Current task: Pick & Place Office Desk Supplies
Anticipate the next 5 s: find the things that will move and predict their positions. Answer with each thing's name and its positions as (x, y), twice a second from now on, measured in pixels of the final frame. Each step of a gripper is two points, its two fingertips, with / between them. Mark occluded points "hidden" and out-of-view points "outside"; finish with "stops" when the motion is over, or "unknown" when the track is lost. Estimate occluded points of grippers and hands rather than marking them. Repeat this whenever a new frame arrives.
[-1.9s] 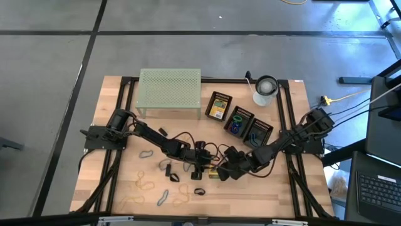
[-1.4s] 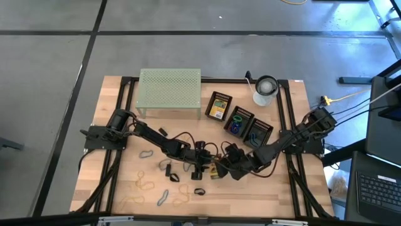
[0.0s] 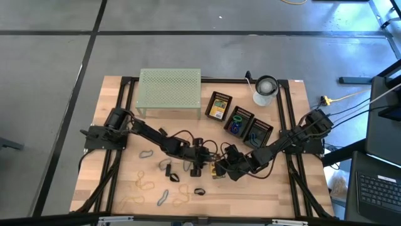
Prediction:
small yellow box: (217, 170) (219, 150) (220, 124) (220, 106) stops
robot's left gripper: (206, 157)/(206, 164) (196, 143)/(197, 150) (182, 128)/(184, 136) (177, 124)/(180, 132) (177, 124)/(179, 132) (176, 123)/(179, 131) (176, 123)/(179, 131) (176, 123)/(178, 131) (172, 128)/(174, 136) (172, 145)/(172, 153) (184, 151)/(184, 158)
robot's right gripper: (217, 164)/(218, 163) (218, 155)/(219, 155) (221, 120)/(222, 120) (223, 99)/(224, 99) (218, 100)/(220, 100) (215, 101)/(217, 101) (215, 102)/(216, 102) (213, 102)/(219, 102) (213, 100)/(220, 98) (217, 110)/(222, 106) (217, 126)/(221, 121)

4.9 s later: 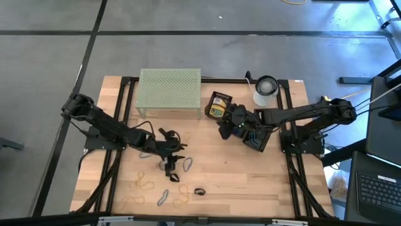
gray hair tie: (187, 164) (187, 164) (188, 163) (188, 161) (188, 159) (194, 146) (196, 141) (196, 141) (198, 137) (205, 136) (211, 135)
robot's left gripper: (184, 150)/(184, 158) (185, 154)/(185, 161) (186, 155)/(186, 163) (185, 160)/(185, 161) (191, 155)/(191, 155) (197, 141)/(197, 141) (197, 137)/(197, 137) (198, 139)/(198, 139) (199, 133)/(199, 133) (199, 133)/(199, 133) (198, 132)/(199, 138)
robot's right gripper: (217, 123)/(221, 118) (218, 144)/(221, 138) (219, 148)/(222, 141) (219, 145)/(222, 139) (219, 145)/(222, 139) (215, 145)/(218, 138) (208, 150)/(208, 140) (199, 152)/(200, 138) (196, 153)/(195, 140) (195, 146)/(195, 145) (198, 140)/(198, 140)

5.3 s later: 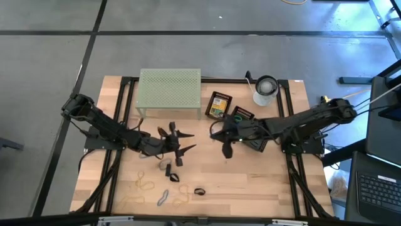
black hair tie: (174, 178) (174, 178) (174, 178) (174, 178) (174, 178) (174, 178) (175, 178) (182, 175) (196, 156) (206, 145) (211, 141)
robot's left gripper: (194, 137)/(196, 145) (191, 143)/(192, 151) (186, 141)/(188, 149) (181, 155)/(182, 163) (170, 166)/(168, 174) (177, 171)/(175, 180) (177, 174)/(175, 179) (184, 173)/(184, 173) (198, 154)/(198, 154) (209, 140)/(209, 140) (213, 139)/(213, 139)
robot's right gripper: (211, 137)/(211, 137) (251, 137)/(251, 137) (256, 137)/(257, 137) (256, 139)/(260, 135) (256, 138)/(262, 132) (255, 137)/(262, 130) (255, 137)/(262, 130) (253, 138)/(260, 131) (238, 138)/(243, 130) (218, 148)/(217, 138) (215, 148)/(214, 137)

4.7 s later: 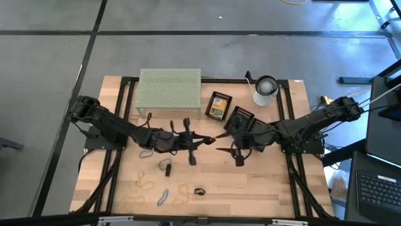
robot's left gripper: (211, 138)/(211, 138) (213, 139)/(213, 139) (215, 136)/(215, 137) (214, 137)/(214, 137) (214, 139)/(214, 140) (213, 140)/(213, 140) (214, 139)/(214, 140) (214, 137)/(214, 140) (208, 130)/(209, 139) (203, 140)/(205, 148) (186, 147)/(188, 155)
robot's right gripper: (216, 148)/(215, 138) (215, 147)/(214, 137) (215, 150)/(214, 139) (214, 147)/(214, 136) (214, 142)/(214, 133) (214, 144)/(214, 135) (214, 144)/(214, 140) (214, 142)/(214, 142) (232, 134)/(233, 134) (258, 134)/(258, 134) (260, 136)/(262, 133)

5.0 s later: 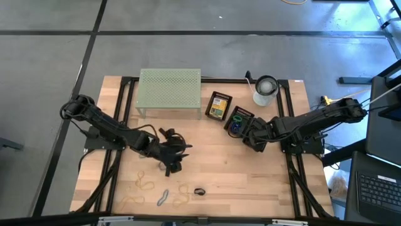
gray hair tie: (165, 164) hidden (165, 164) hidden hidden hidden hidden hidden (197, 141) (198, 140) (202, 139)
robot's left gripper: (186, 147)/(188, 155) (163, 160)/(165, 167) (159, 154)/(162, 161) (163, 157)/(164, 163) (164, 155)/(166, 162) (163, 154)/(165, 161) (165, 157)/(165, 157) (179, 148)/(179, 148) (196, 137)/(196, 137) (202, 138)/(202, 138) (203, 134)/(203, 134)
robot's right gripper: (260, 136)/(262, 133) (256, 138)/(263, 131) (254, 138)/(260, 132) (253, 138)/(260, 132) (252, 138)/(259, 132) (251, 138)/(257, 132) (251, 138)/(257, 132) (248, 139)/(254, 133) (223, 132)/(227, 125) (210, 148)/(208, 137) (203, 157)/(200, 142)

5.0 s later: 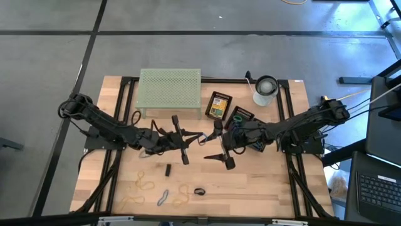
gray hair tie: (202, 139) (203, 139) (204, 140) (215, 134) hidden hidden hidden hidden hidden hidden hidden
gray hair tie: (146, 154) (146, 154) (146, 154) (146, 154) hidden hidden hidden hidden hidden hidden (175, 148)
robot's left gripper: (203, 134)/(203, 134) (203, 133)/(203, 133) (203, 133)/(203, 135) (197, 139)/(199, 146) (183, 143)/(185, 150) (175, 142)/(177, 148) (157, 150)/(159, 157) (145, 147)/(147, 153) (147, 147)/(148, 150) (157, 147)/(157, 147) (182, 144)/(182, 144)
robot's right gripper: (203, 157)/(200, 142) (201, 149)/(200, 142) (201, 145)/(201, 145) (215, 137)/(215, 137) (246, 137)/(246, 137) (251, 139)/(252, 139) (254, 141)/(258, 136) (253, 143)/(259, 135) (253, 142)/(258, 135) (253, 142)/(258, 135) (231, 142)/(236, 134)

